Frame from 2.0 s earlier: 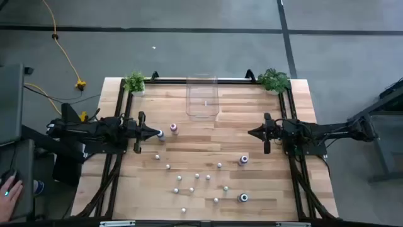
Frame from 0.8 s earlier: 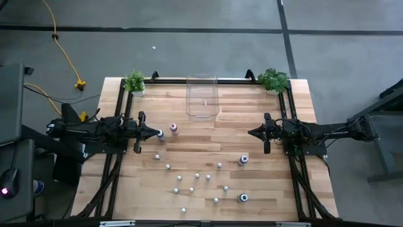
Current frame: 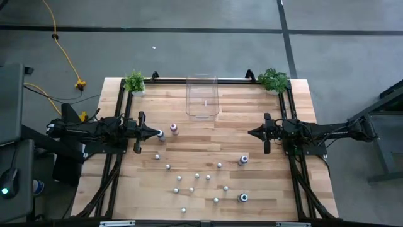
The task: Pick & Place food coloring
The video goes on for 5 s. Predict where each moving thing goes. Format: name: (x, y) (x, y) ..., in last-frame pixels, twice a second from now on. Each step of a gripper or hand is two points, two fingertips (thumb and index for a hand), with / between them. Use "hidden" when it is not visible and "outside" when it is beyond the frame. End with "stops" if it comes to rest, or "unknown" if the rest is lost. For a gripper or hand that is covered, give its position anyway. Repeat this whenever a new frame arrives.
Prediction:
left gripper: (161, 132)/(161, 132) (161, 132)/(161, 132) (161, 131)/(161, 132) (159, 127)/(159, 129) (159, 124)/(157, 134) (163, 123)/(162, 133) (167, 122)/(166, 132) (164, 125)/(161, 136) (160, 120)/(150, 127) stops

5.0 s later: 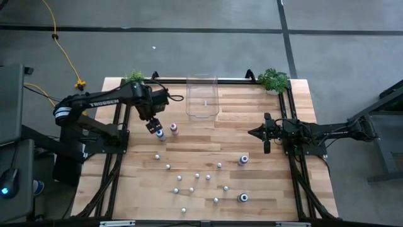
blue food coloring bottle: (161, 136) (161, 136) (161, 136) (161, 136) (161, 136) (161, 136) (161, 136) (162, 135) (163, 134) (164, 134) (178, 124)
left gripper: (159, 122)/(150, 129) (162, 124)/(153, 131) (164, 126)/(155, 133) (166, 128)/(158, 134) (166, 129)/(158, 135) (165, 130)/(158, 136) (164, 131)/(158, 135) (164, 131)/(158, 134) (164, 130)/(159, 133) (165, 129)/(159, 132) (178, 120)/(173, 124)

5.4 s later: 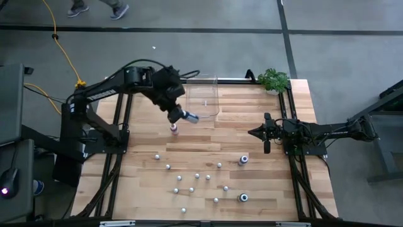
blue food coloring bottle: (190, 117) (200, 90) (205, 72) (202, 71) (197, 77) (195, 80) (194, 82) (196, 84) (197, 88) stops
left gripper: (188, 113)/(184, 117) (198, 86)/(194, 91) (203, 68)/(199, 73) (201, 67)/(197, 71) (199, 72)/(194, 77) (197, 76)/(192, 80) (197, 78)/(191, 82) (198, 80)/(193, 83) (199, 83)/(194, 87) (200, 82)/(193, 86) (200, 79)/(192, 84)

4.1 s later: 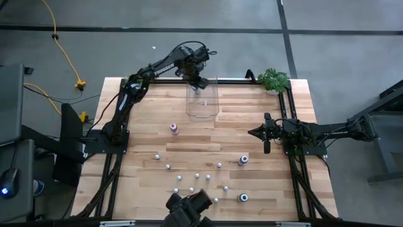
left gripper: (200, 84)/(194, 88) (200, 81)/(193, 86) (200, 78)/(191, 84) (200, 73)/(190, 79) (185, 71)/(174, 78) (171, 73)/(161, 81) (152, 101)/(141, 109) (147, 116)/(140, 125) (161, 108)/(158, 117) (170, 113)/(166, 122) (173, 118)/(167, 127)

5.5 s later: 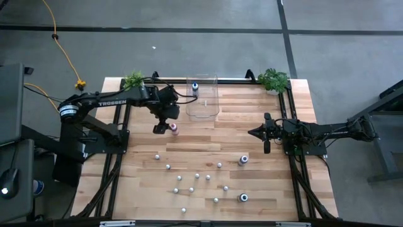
red food coloring bottle: (174, 129) (174, 129) (174, 129) (174, 129) (175, 129) (177, 127) (180, 121) (184, 116) (191, 105) (202, 81) (210, 60)
left gripper: (175, 120)/(171, 129) (176, 122)/(171, 131) (177, 123)/(171, 131) (177, 123)/(171, 131) (177, 124)/(172, 129) (178, 122)/(173, 126) (180, 116)/(176, 121) (182, 110)/(178, 115) (187, 99)/(184, 104) (197, 76)/(194, 82) (207, 55)/(204, 61)

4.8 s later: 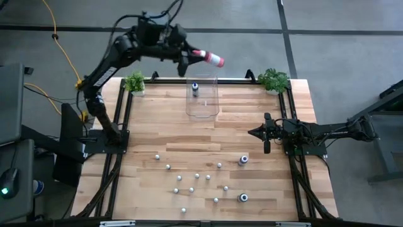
red food coloring bottle: (210, 58) (210, 63) (208, 76) (203, 84) (201, 86) (201, 89) stops
left gripper: (206, 54)/(203, 61) (208, 58)/(204, 62) (210, 71)/(205, 76) (206, 79)/(200, 83) (204, 82)/(198, 85) (203, 85)/(198, 88) (204, 85)/(197, 88) (204, 84)/(196, 88) (205, 84)/(195, 88) (194, 77)/(184, 83) (191, 89)/(181, 96)
human hand: outside outside outside (183, 216)/(180, 203) (182, 217)/(179, 204) (183, 216)/(181, 203) (182, 216)/(180, 202) (181, 215)/(178, 202) (179, 215)/(177, 201) (171, 223)/(169, 211) outside

